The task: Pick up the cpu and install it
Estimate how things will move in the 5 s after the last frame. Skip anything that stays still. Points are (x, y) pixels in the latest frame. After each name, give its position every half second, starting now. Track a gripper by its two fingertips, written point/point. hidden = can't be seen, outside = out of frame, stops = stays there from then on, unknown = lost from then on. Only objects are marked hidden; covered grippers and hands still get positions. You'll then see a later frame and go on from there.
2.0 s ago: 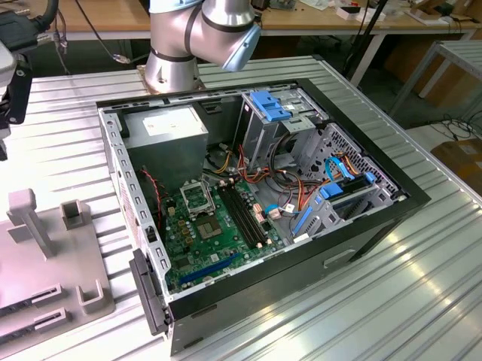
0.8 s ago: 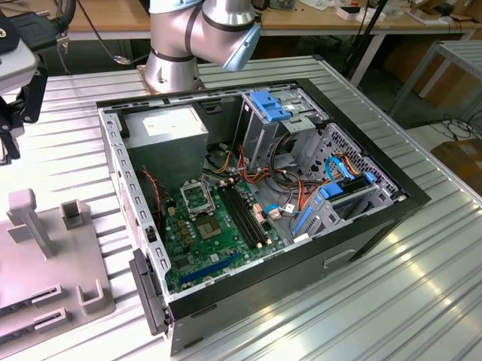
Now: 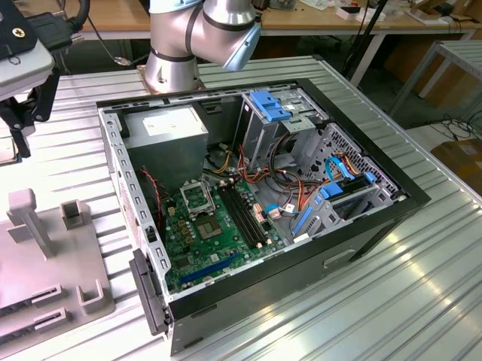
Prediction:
silver square CPU chip: (0, 152) (5, 151) (10, 150) (15, 150) (20, 149) (26, 148) (31, 148) (37, 147) (41, 147) (48, 146) (56, 145)
gripper: (20, 151)/outside (25, 150)/outside (31, 149)/outside (36, 149)/outside (42, 148)/outside (48, 147)/(4, 155) (53, 147)/(9, 154) (57, 146)/(14, 153) (62, 146)/(19, 153) (67, 145)/(24, 153) (76, 144)/(35, 151)

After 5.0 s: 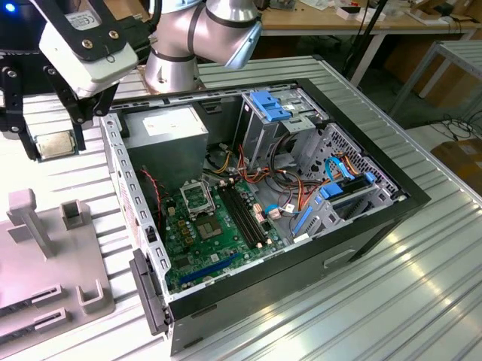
silver square CPU chip: (56, 145) (65, 144) (72, 143) (78, 142) (82, 142) (88, 141) (93, 140) (98, 140) (105, 139) (111, 138) (118, 137)
gripper: (76, 144)/(35, 151) (84, 143)/(44, 150) (91, 143)/(51, 149) (96, 142)/(57, 149) (100, 142)/(62, 148) (106, 141)/(68, 147) (111, 140)/(73, 147) (115, 140)/(78, 146) (120, 139)/(84, 146) (125, 139)/(90, 145) (133, 138)/(99, 144)

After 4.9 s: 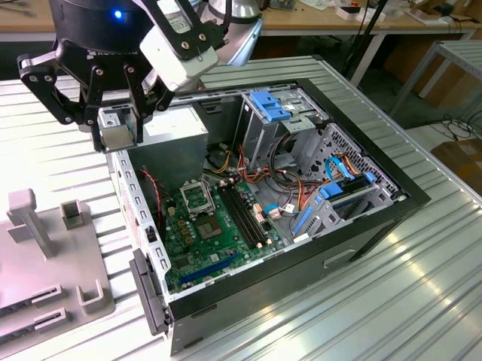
silver square CPU chip: (117, 138) (122, 137) (128, 136) (136, 135) (141, 134) (146, 133) (151, 133) (156, 132) (161, 132) (166, 131) (171, 130)
gripper: (132, 138)/(97, 144) (138, 137)/(103, 143) (144, 136)/(110, 142) (150, 135)/(117, 141) (155, 135)/(123, 140) (162, 134)/(130, 139) (166, 133)/(135, 139) (170, 133)/(139, 139) (174, 133)/(143, 138) (179, 132)/(148, 137) (185, 131)/(155, 137)

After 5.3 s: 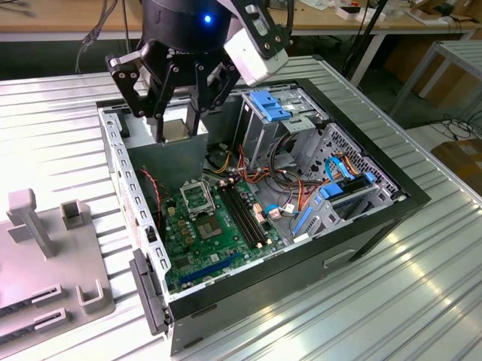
silver square CPU chip: (174, 130) (179, 130) (184, 129) (188, 129) (191, 129) (195, 129) (201, 128) (205, 128) stops
gripper: (188, 131)/(158, 136) (192, 131)/(164, 136) (197, 130)/(168, 136) (201, 130)/(173, 135) (204, 130)/(176, 135) (208, 129)/(180, 134) (213, 129)/(185, 134) (217, 129)/(190, 134) stops

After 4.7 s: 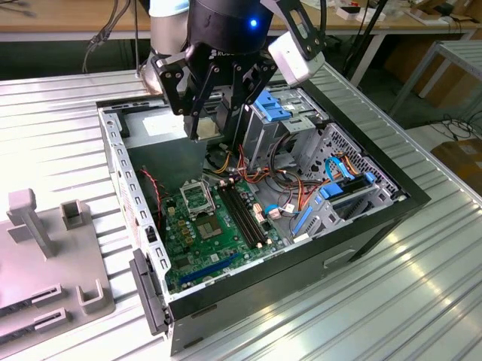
silver square CPU chip: (206, 129) (206, 130) (206, 132) (206, 133) (206, 135) (205, 137) (205, 140) (205, 142) (205, 144) (205, 147) (204, 149)
gripper: (218, 129)/(191, 134) (218, 129)/(191, 134) (217, 132)/(191, 137) (217, 135)/(191, 140) (217, 135)/(191, 141) (217, 136)/(191, 141) (216, 138)/(191, 143) (216, 140)/(190, 146) (215, 144)/(190, 149) (215, 146)/(190, 151) (214, 149)/(189, 155)

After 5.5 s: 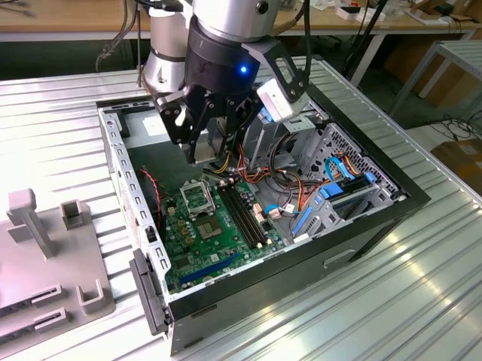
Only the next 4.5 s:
silver square CPU chip: (204, 152) (204, 155) (203, 157) (203, 159) (202, 162) (202, 164) (202, 165) (202, 166) stops
gripper: (214, 152)/(189, 157) (213, 154)/(189, 160) (213, 157)/(188, 163) (212, 159)/(188, 165) (212, 162)/(188, 168) (211, 164)/(188, 170) (211, 165)/(188, 171) (211, 166)/(187, 172) stops

